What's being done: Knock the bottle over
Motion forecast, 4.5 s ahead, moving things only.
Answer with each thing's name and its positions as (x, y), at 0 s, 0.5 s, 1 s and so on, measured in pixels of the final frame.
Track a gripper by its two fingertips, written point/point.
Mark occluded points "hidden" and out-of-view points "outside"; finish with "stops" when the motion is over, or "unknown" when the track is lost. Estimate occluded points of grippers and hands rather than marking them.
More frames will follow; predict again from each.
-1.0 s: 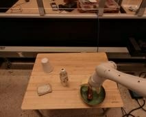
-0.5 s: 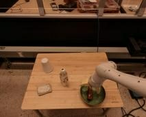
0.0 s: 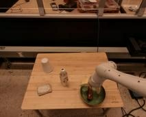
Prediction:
small patterned plastic bottle: (64, 77) (64, 77) (64, 77) (64, 77) (64, 77) (64, 77) (64, 77) (63, 75) (57, 68) (45, 60)
robot's right gripper: (94, 90)/(80, 85) (94, 90)/(80, 85) (94, 90)/(80, 85) (86, 86)/(76, 83) (74, 87)/(72, 87) (72, 93)/(71, 92) (68, 93)/(67, 93) (57, 79)/(56, 79) (52, 68)/(50, 67) (52, 68)/(50, 67)

